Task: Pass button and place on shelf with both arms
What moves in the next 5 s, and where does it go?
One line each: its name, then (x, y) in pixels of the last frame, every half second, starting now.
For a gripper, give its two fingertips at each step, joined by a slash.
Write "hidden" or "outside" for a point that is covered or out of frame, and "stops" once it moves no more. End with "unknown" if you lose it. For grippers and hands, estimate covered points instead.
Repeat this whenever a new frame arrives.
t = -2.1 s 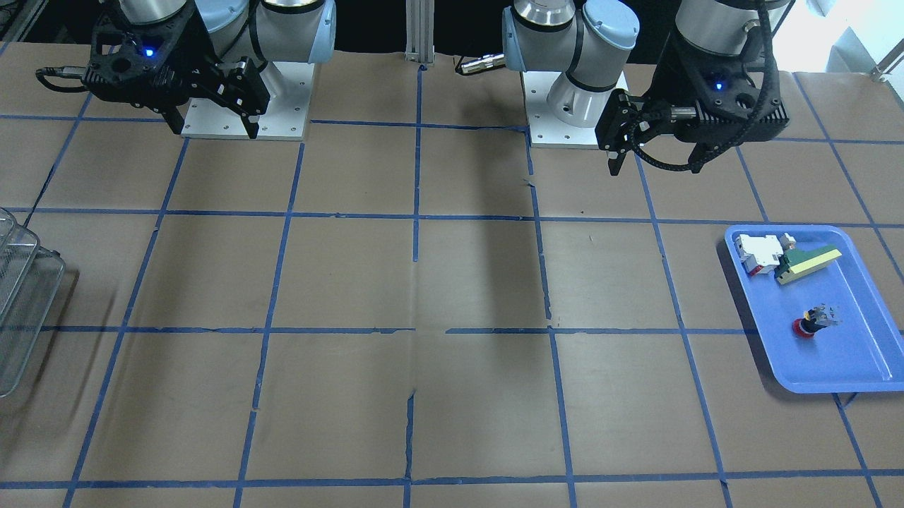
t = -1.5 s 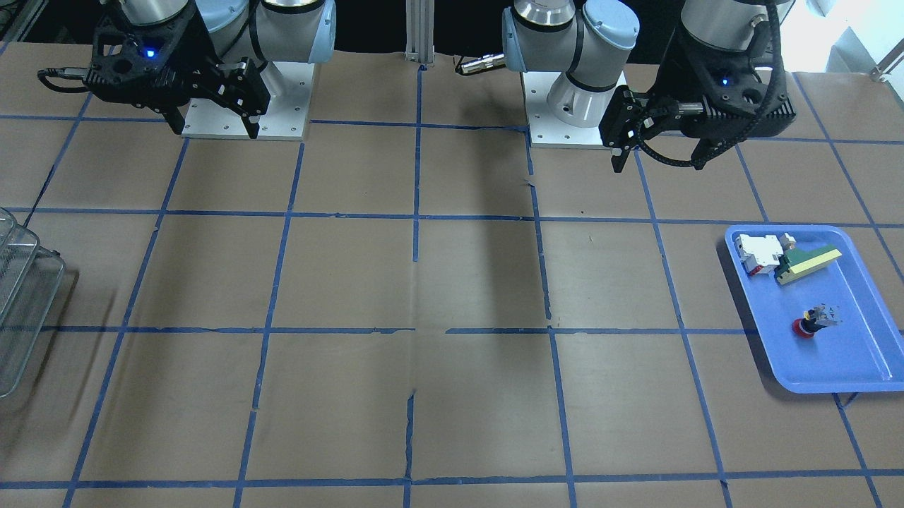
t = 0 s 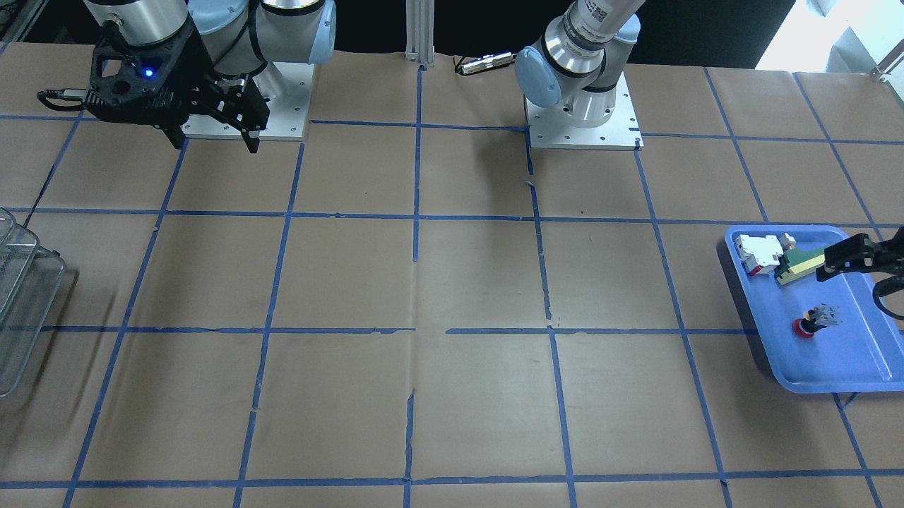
red-capped push button: (815, 320) (815, 320) (815, 320) (816, 320) (816, 320) (784, 301) (726, 268) (622, 216) (489, 155) (457, 141) (428, 130)
robot's left gripper: (871, 293)/(817, 281) (875, 326)/(824, 315) (860, 328)/(812, 317) (839, 329)/(797, 318) (828, 330)/(806, 324) (834, 318)/(813, 312) (761, 277)/(746, 267) (615, 229)/(605, 213) (492, 162)/(485, 140) (430, 130)/(426, 104) (415, 126)/(412, 99)
robot's right gripper: (252, 147)/(184, 143) (249, 154)/(181, 149) (271, 161)/(209, 152) (284, 156)/(225, 148) (295, 158)/(237, 151) (318, 167)/(271, 155) (303, 175)/(275, 153) (322, 166)/(308, 137) (337, 150)/(327, 111) (345, 171)/(342, 122) (351, 173)/(351, 118)

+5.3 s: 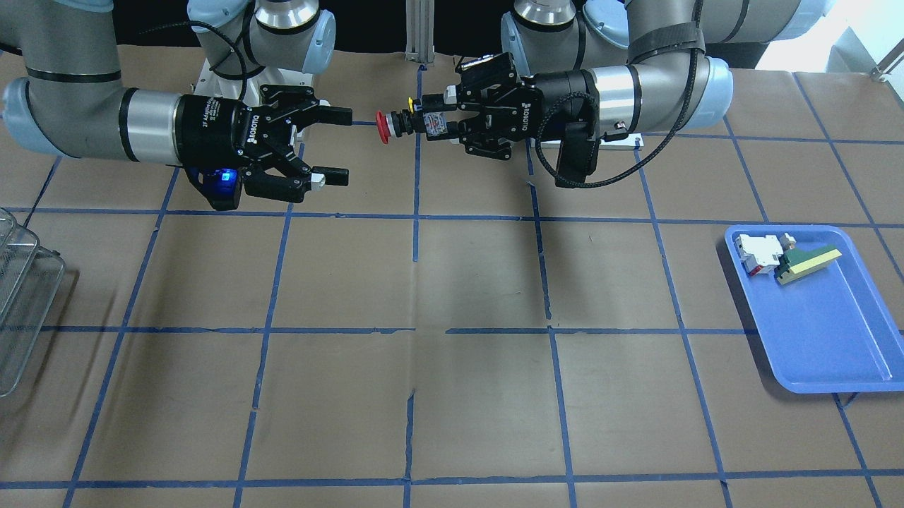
red-capped push button: (412, 124) (412, 130) (411, 134) (411, 133) (411, 131) (411, 128) (411, 126) (410, 125) (410, 124) (402, 122) (390, 121)
robot's left gripper: (414, 135)/(411, 108) (412, 145)/(409, 119) (412, 144)/(409, 119) (412, 144)/(409, 118) (412, 142)/(409, 116) (412, 140)/(409, 113) (412, 138)/(408, 111) (412, 138)/(408, 111) (412, 137)/(408, 111) (413, 139)/(409, 110) (429, 151)/(422, 94)
robot's right gripper: (350, 175)/(354, 119) (361, 173)/(363, 118) (374, 174)/(374, 119) (380, 170)/(378, 114) (388, 161)/(384, 106) (390, 149)/(385, 96) (391, 147)/(386, 95) (395, 139)/(391, 102) (397, 133)/(394, 108) (394, 134)/(391, 109) (379, 133)/(375, 109)

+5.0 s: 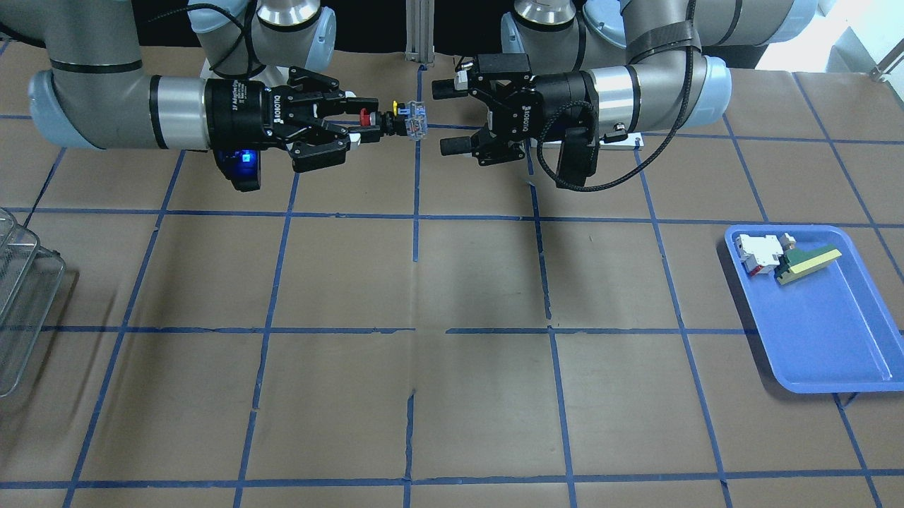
red-capped push button: (394, 120) (249, 145) (103, 171) hidden hidden hidden hidden hidden hidden hidden hidden
robot's left gripper: (428, 151)/(421, 93) (487, 199)/(467, 158) (593, 250)/(551, 237) (654, 255)/(583, 255) (699, 187)/(623, 192) (678, 180)/(609, 183) (691, 176)/(621, 181) stops
robot's right gripper: (380, 133)/(377, 109) (274, 131)/(266, 111) (120, 157)/(98, 147) outside outside outside outside outside outside (34, 197)/outside (179, 169)/(108, 156)

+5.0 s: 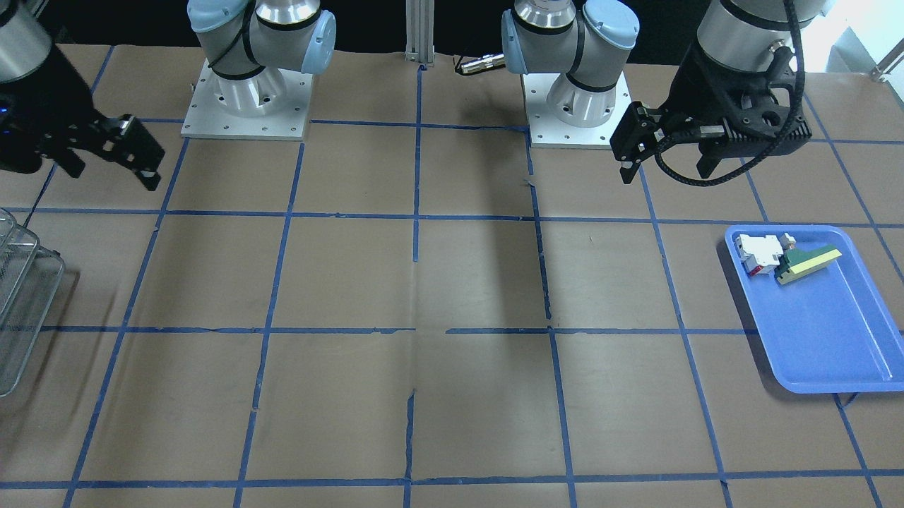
robot's right gripper: (177, 171)/(106, 158) (236, 131)/(165, 123) (261, 115)/(189, 110) (255, 117)/(183, 112) (236, 104)/(166, 95) (234, 100)/(164, 90) (235, 100)/(165, 91) (239, 106)/(169, 97) stops

